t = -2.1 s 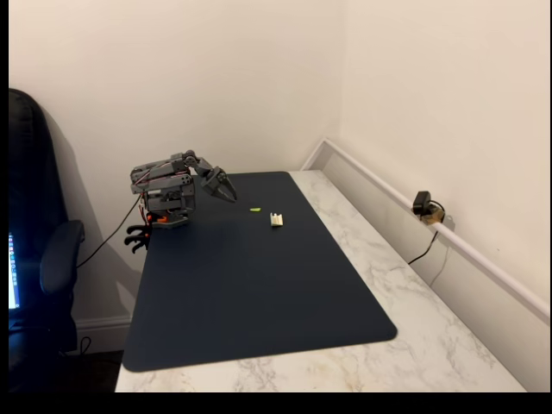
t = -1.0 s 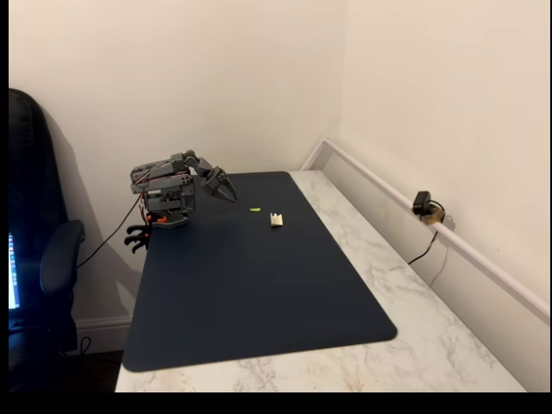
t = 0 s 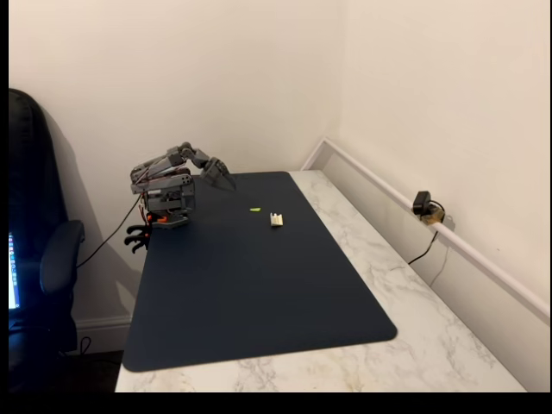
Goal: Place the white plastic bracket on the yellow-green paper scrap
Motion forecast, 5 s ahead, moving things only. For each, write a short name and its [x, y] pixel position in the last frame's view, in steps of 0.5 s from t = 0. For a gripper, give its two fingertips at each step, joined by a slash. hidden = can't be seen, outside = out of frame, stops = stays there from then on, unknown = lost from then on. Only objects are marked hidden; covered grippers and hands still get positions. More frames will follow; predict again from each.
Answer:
white plastic bracket: [276, 220] [276, 220] [276, 220] [276, 220] [276, 220] [276, 220] [277, 220] [279, 219] [278, 216] [274, 198] [265, 190]
grey robot gripper: [234, 191]/[236, 189] [241, 177]/[244, 175] [253, 178]/[258, 176] [262, 181]/[273, 179] [265, 198]/[285, 195] [267, 210]/[289, 206] [269, 218]/[289, 215] [273, 224]/[287, 222] [273, 222]/[286, 220] [268, 205]/[281, 203] [259, 196]/[270, 193]

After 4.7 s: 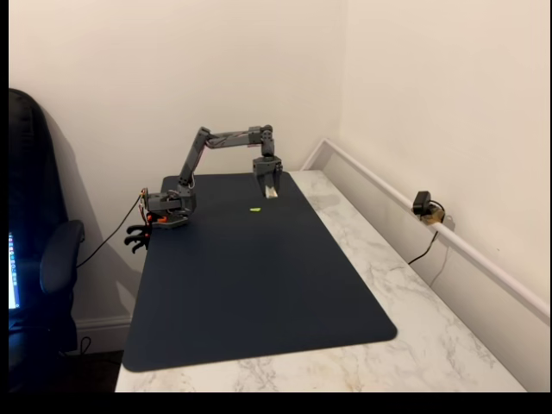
white plastic bracket: [271, 191] [260, 189] [260, 195] [258, 201] [257, 204] [254, 206] stops
grey robot gripper: [265, 198]/[278, 195] [255, 195]/[266, 191] [255, 201]/[265, 198] [254, 207]/[263, 203] [251, 209]/[261, 205] [249, 209]/[259, 206] [250, 200]/[258, 198] [252, 191]/[257, 189] [255, 187]/[261, 185] [251, 194]/[260, 189] [243, 200]/[251, 193]

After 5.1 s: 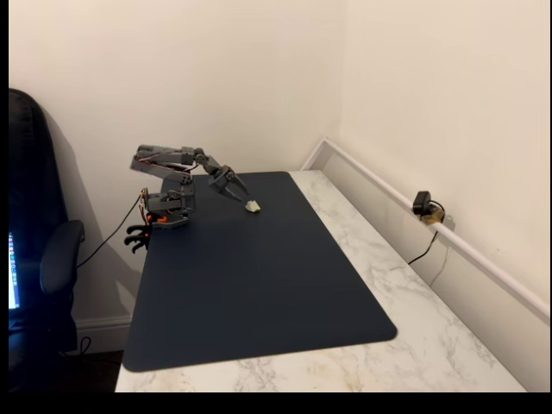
grey robot gripper: [241, 201]/[248, 194] [231, 203]/[240, 196] [227, 210]/[235, 207] [227, 206]/[232, 204] [225, 205]/[229, 203] stops

